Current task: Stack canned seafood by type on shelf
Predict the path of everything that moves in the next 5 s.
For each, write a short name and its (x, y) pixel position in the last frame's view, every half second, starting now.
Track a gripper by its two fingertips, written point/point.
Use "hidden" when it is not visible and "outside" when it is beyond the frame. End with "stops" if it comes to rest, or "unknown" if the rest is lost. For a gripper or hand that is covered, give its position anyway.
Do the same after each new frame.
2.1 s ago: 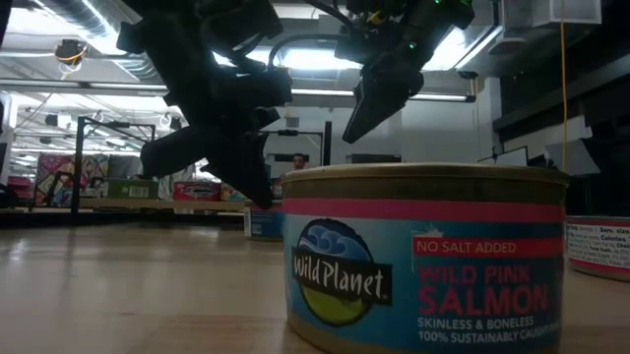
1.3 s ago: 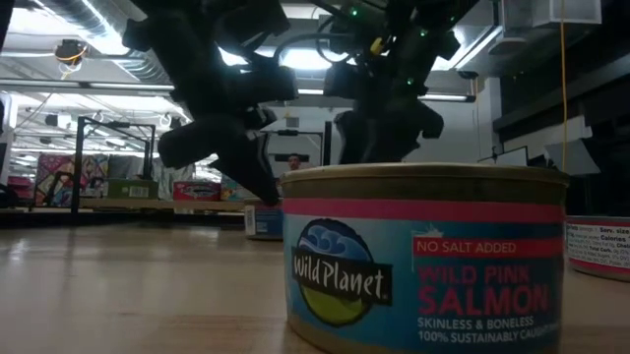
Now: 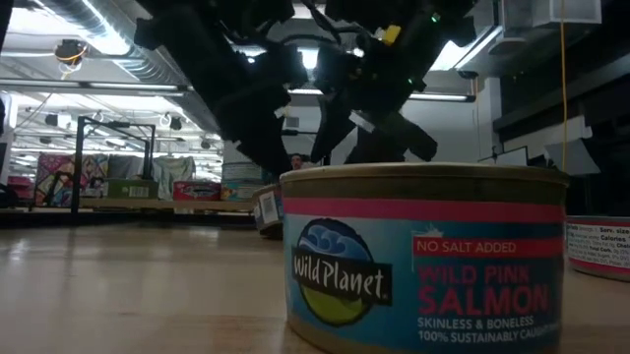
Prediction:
blue seafood can: (287, 208) (292, 204) (294, 202) (294, 201) (295, 200) (295, 199) (295, 197) (291, 196) stops
robot's left gripper: (294, 183)/(294, 183) (299, 174)/(299, 174) (301, 174)/(301, 174) (305, 171)/(305, 171) (308, 170)/(308, 170) (306, 170)/(311, 169) (292, 177)/(288, 186) (289, 175)/(279, 192) stops
robot's right gripper: (338, 186)/(316, 163) (339, 202)/(320, 175) (332, 200)/(313, 173) (329, 213)/(312, 184) (325, 207)/(315, 190) (325, 207)/(314, 189) (322, 206)/(316, 190) (313, 199)/(312, 187) (309, 194)/(309, 183) (309, 196)/(309, 182) (328, 187)/(325, 167)

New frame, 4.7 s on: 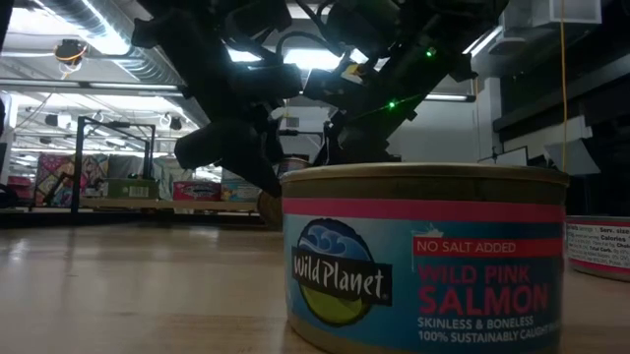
blue seafood can: (289, 194) (292, 192) (300, 156) (293, 137) (282, 136) (291, 143) (299, 151) (298, 158) (296, 161) (296, 163) (297, 166)
robot's left gripper: (287, 179)/(280, 192) (289, 177)/(282, 191) (307, 139)/(303, 153) (286, 120)/(279, 136) (280, 122)/(274, 138) (291, 130)/(290, 144) (300, 141)/(298, 155) (294, 148)/(292, 162) (293, 152)/(291, 166) (293, 152)/(291, 166) (292, 153)/(291, 171)
robot's right gripper: (309, 198)/(309, 181) (350, 168)/(344, 150) (398, 134)/(390, 122) (423, 148)/(418, 137) (415, 163)/(413, 152) (407, 157)/(405, 149) stops

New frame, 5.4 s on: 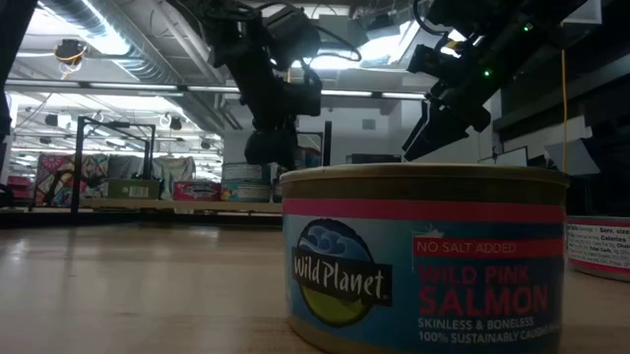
robot's left gripper: (296, 149)/(293, 169) (297, 143)/(295, 163) (301, 108)/(304, 125) (265, 81)/(271, 83) (74, 87)/(44, 50) outside outside outside outside outside outside

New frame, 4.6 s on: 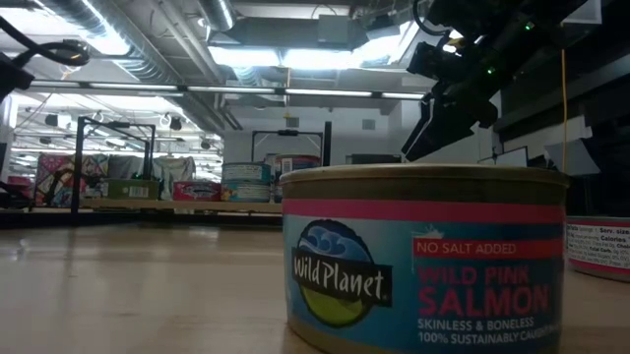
pink seafood can: hidden hidden (43, 175) (124, 151) (188, 127) (204, 125) (205, 138) (202, 150) (200, 156) (198, 160) (197, 163)
robot's left gripper: outside outside (13, 151)/outside (103, 136)/(96, 136) (172, 115)/(172, 120) (187, 111)/(188, 122) (192, 129)/(190, 142) (189, 140)/(187, 154) (185, 149)/(182, 162) (183, 151)/(180, 165) (184, 150)/(177, 168)

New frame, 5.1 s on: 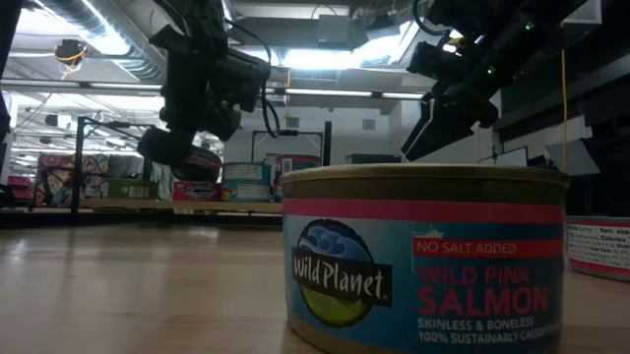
robot's left gripper: (185, 151)/(175, 168) (190, 152)/(172, 166) (197, 155)/(173, 164) (198, 144)/(177, 156) (193, 135)/(172, 149) (185, 123)/(168, 142) (218, 129)/(215, 150) (282, 144)/(294, 145) (312, 143)/(342, 110) (321, 194)/(360, 156) (317, 221)/(356, 189)

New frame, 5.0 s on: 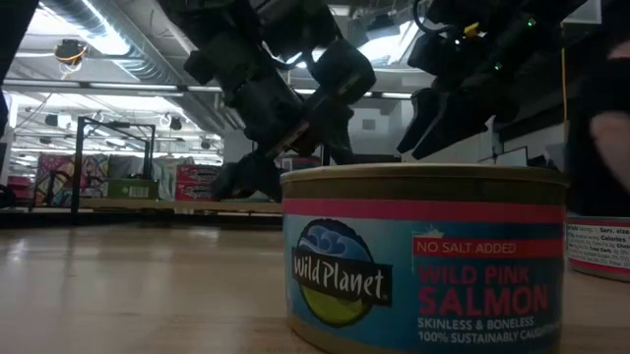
robot's left gripper: (317, 221)/(356, 189) (334, 226)/(357, 207) (347, 213)/(348, 212) (345, 212)/(345, 212) (342, 215)/(342, 215) (343, 213)/(343, 213) (344, 212)/(344, 212) (344, 212)/(344, 212) (342, 213)/(346, 210) (342, 186)/(358, 164) (326, 129)/(335, 103)
robot's right gripper: (414, 155)/(400, 150) (412, 154)/(397, 148) (412, 153)/(396, 147) (412, 150)/(393, 143) (443, 140)/(401, 129) (438, 159)/(395, 143) (447, 180)/(401, 154) (419, 228)/(383, 193) (409, 220)/(387, 199) stops

